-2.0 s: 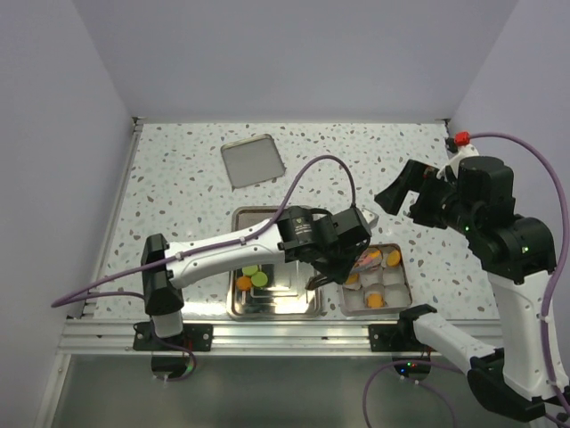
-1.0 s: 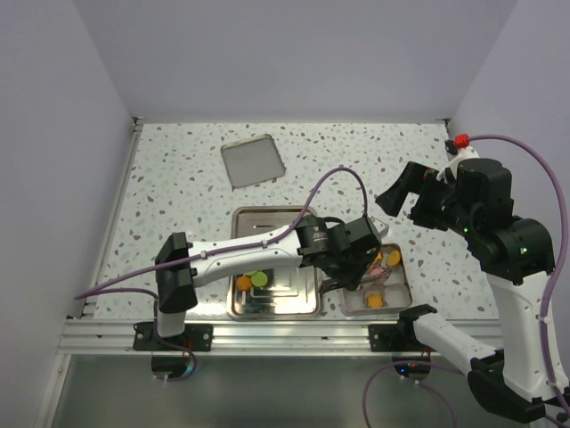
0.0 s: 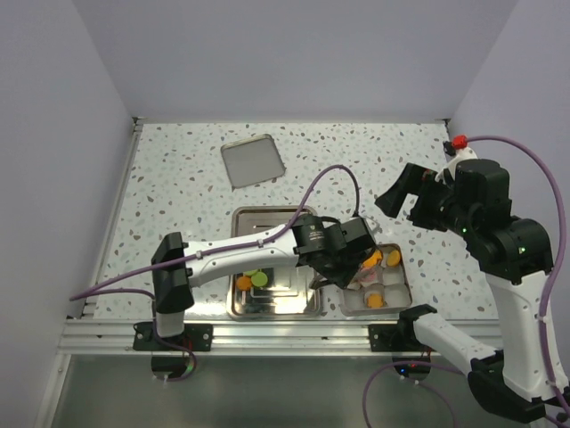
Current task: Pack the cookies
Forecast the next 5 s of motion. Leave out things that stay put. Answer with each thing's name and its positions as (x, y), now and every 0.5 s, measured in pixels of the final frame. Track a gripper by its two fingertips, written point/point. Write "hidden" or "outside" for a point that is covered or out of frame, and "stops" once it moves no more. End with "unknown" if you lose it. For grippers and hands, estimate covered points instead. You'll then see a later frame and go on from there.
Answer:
green round cookie: (250, 268) (250, 268) hidden hidden (250, 268) (256, 264) (279, 245) (345, 245) (384, 260) (392, 272) (392, 276)
metal tongs: (346, 276) (293, 262) (253, 278) (241, 283) (237, 286) (241, 283) (263, 261) (322, 258) (361, 271) (371, 279) (371, 281)
robot's left gripper: (330, 272)/(345, 283) (275, 260)/(293, 269) (230, 280)/(251, 285) (223, 283)/(245, 287) (219, 289)/(239, 293) (227, 291)/(241, 293) (250, 267)/(262, 270) (317, 259)/(328, 265) (357, 271)/(368, 278) (361, 280)/(371, 287) (360, 281)/(371, 289)
robot's right gripper: (378, 200)/(411, 209) (377, 201)/(410, 210) (375, 202)/(407, 211) (373, 203)/(405, 212) (372, 205)/(404, 213) (372, 206)/(404, 214) (375, 204)/(408, 213) (403, 189)/(438, 200) (411, 189)/(446, 201) (406, 192)/(441, 203) (403, 194)/(439, 204)

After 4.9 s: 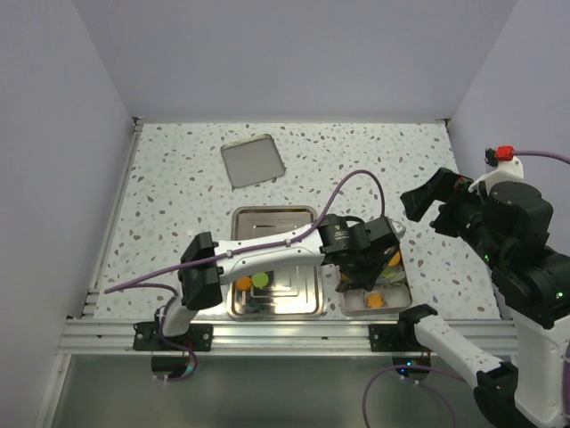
green round cookie: (259, 279) (259, 279) (259, 279) (259, 279) hidden hidden hidden hidden (293, 269) (336, 292) (353, 299)
metal tongs: (371, 281) (372, 280) (374, 274) (349, 264) (315, 270) (281, 281) (251, 291) (262, 285) (273, 280) (314, 296) (337, 300)
robot's left gripper: (360, 281)/(371, 289) (359, 279)/(371, 288) (358, 270)/(374, 281) (340, 259)/(356, 270) (254, 277)/(272, 285) (231, 285)/(251, 292) (234, 289)/(252, 296) (239, 292)/(251, 297) (261, 276)/(273, 280) (315, 289)/(325, 296) (333, 300)/(341, 307)
robot's right gripper: (404, 193)/(439, 204) (402, 195)/(438, 205) (402, 195)/(437, 206) (399, 196)/(435, 207) (394, 198)/(428, 208) (388, 200)/(422, 209) (388, 201)/(422, 210) (390, 202)/(424, 211) stops

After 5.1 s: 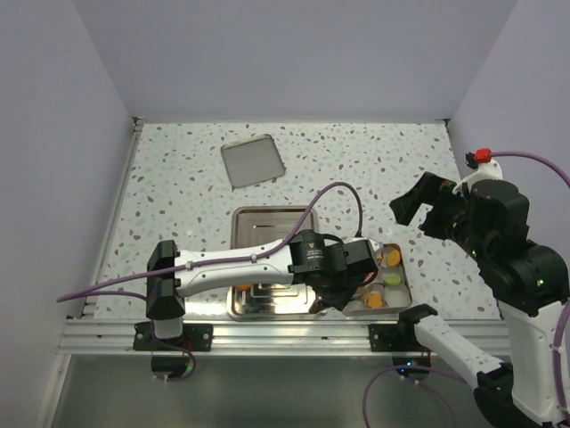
orange round cookie: (243, 283) (243, 283) hidden hidden (243, 283) (245, 283) (249, 283) (251, 284) (269, 270) (336, 252) (397, 280)
metal tongs: (338, 300) (341, 290) (262, 287) (249, 292) (236, 297) (231, 301) (233, 304) (233, 306) (252, 292) (313, 273) (368, 295)
robot's left gripper: (333, 299)/(343, 306) (329, 285)/(343, 295) (248, 284)/(265, 291) (227, 298)/(245, 304) (220, 299)/(239, 303) (215, 302)/(234, 307) (219, 305)/(235, 310) (222, 307)/(237, 311) (239, 295)/(251, 299) (312, 267)/(323, 274) (360, 293)/(369, 301)
robot's right gripper: (393, 201)/(427, 211) (392, 202)/(426, 212) (390, 204)/(424, 213) (389, 204)/(423, 213) (387, 205)/(420, 215) (386, 206)/(419, 215) (384, 206)/(418, 214) (385, 205)/(418, 214) (385, 205)/(419, 214) (411, 187)/(446, 199) (431, 184)/(467, 199)

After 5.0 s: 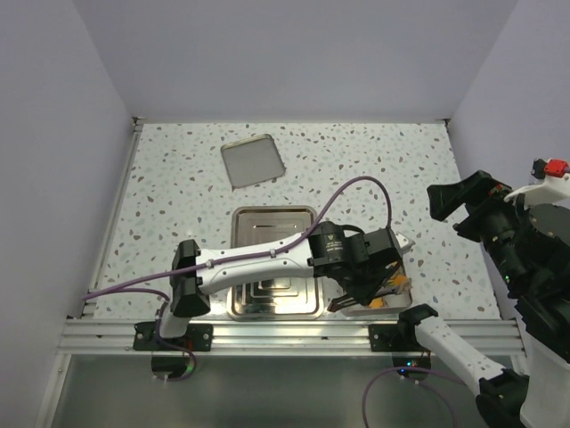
orange round cookie: (398, 281) (401, 288) (392, 294) stops
metal tongs: (370, 295) (372, 300) (368, 302) (367, 302) (369, 299) (368, 288) (305, 264) (224, 240) (207, 252) stops
robot's left gripper: (360, 293)/(369, 302) (362, 299)/(371, 308) (357, 300)/(367, 310) (357, 299)/(368, 309) (358, 296)/(372, 309) (364, 286)/(380, 301) (280, 247)/(300, 254) (199, 229)/(227, 227) (187, 220)/(212, 215) (199, 205)/(223, 201) (222, 176)/(242, 171)
robot's right gripper: (431, 184)/(467, 199) (423, 188)/(459, 202) (419, 191)/(455, 204) (417, 192)/(453, 205) (415, 193)/(451, 206) (414, 194)/(450, 207) (412, 194)/(447, 207) (406, 192)/(441, 203) (406, 192)/(441, 204) (376, 203)/(409, 212) (342, 228)/(371, 235)

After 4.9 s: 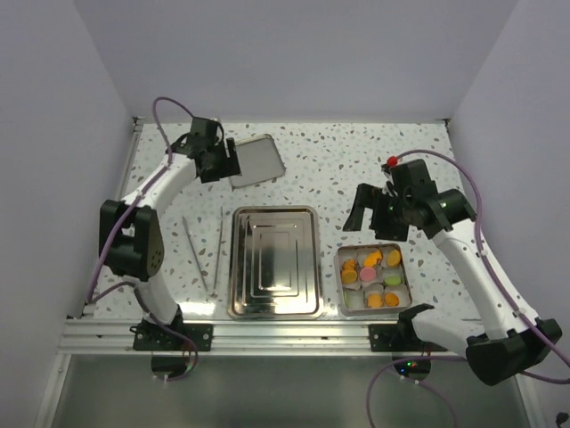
pink round cookie: (368, 275) (368, 275) (368, 275) (368, 275) (364, 267) (356, 252) (349, 238) stops
green round cookie: (392, 279) (392, 279) (392, 279) (392, 279) (387, 271) (379, 257) (371, 242) stops
green round cookie: (349, 300) (349, 300) (349, 300) (349, 300) (344, 290) (336, 274) (328, 258) stops
orange round cookie: (391, 299) (391, 299) (391, 299) (391, 299) (386, 291) (377, 276) (369, 262) stops
square cookie tin with paper cups: (373, 279) (373, 279) (373, 279) (373, 279) (369, 271) (361, 257) (353, 243) stops
square tin lid: (253, 160) (253, 160) (252, 161) (252, 161) (251, 162) (250, 162) (249, 162) (248, 162) (249, 162) (250, 160) (247, 111)
robot's left gripper: (219, 179)/(240, 174) (225, 159)/(242, 152) (226, 166)/(240, 161) (225, 166)/(239, 161) (225, 170)/(239, 164) (224, 169)/(238, 164) (218, 171)/(232, 165) (213, 172)/(223, 168) (219, 171)/(222, 170) (222, 168)/(222, 168) (215, 115)/(215, 115)
robot's right gripper: (345, 228)/(375, 236) (323, 230)/(349, 240) (317, 234)/(342, 244) (319, 227)/(345, 237) (325, 251)/(352, 260) (310, 236)/(335, 244) (297, 212)/(320, 219) (308, 203)/(335, 208) (344, 196)/(373, 204) (345, 193)/(375, 202) (315, 130)/(332, 152)

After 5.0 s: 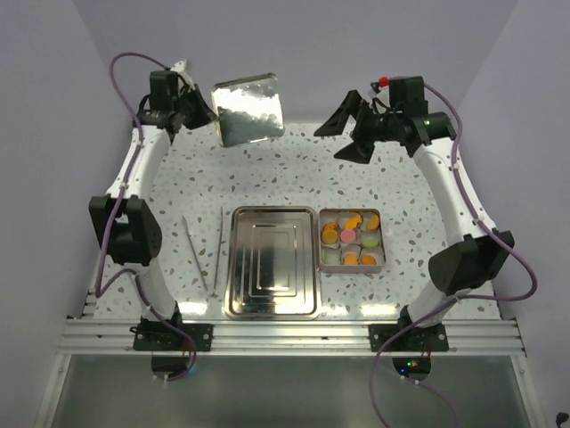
square tin lid: (248, 111) (220, 128) (199, 136) (208, 144) (217, 148) (216, 147) (219, 148) (221, 147) (227, 141) (225, 142) (245, 131)
robot's left gripper: (216, 117)/(216, 117) (192, 135)/(192, 135) (160, 144)/(160, 144) (165, 147)/(165, 147) (174, 147)/(174, 147) (172, 143)/(172, 143) (174, 133)/(174, 133) (176, 128)/(176, 128) (178, 123)/(178, 123) (176, 126)/(176, 126) (194, 140)/(220, 154)
robot's right gripper: (316, 135)/(335, 156) (307, 108)/(311, 141) (286, 137)/(292, 173) (279, 131)/(284, 168) (256, 135)/(261, 172) (247, 128)/(251, 166) (241, 141)/(248, 179) (238, 150)/(249, 187) (235, 158)/(246, 194) (233, 147)/(235, 160) (255, 131)/(255, 135)

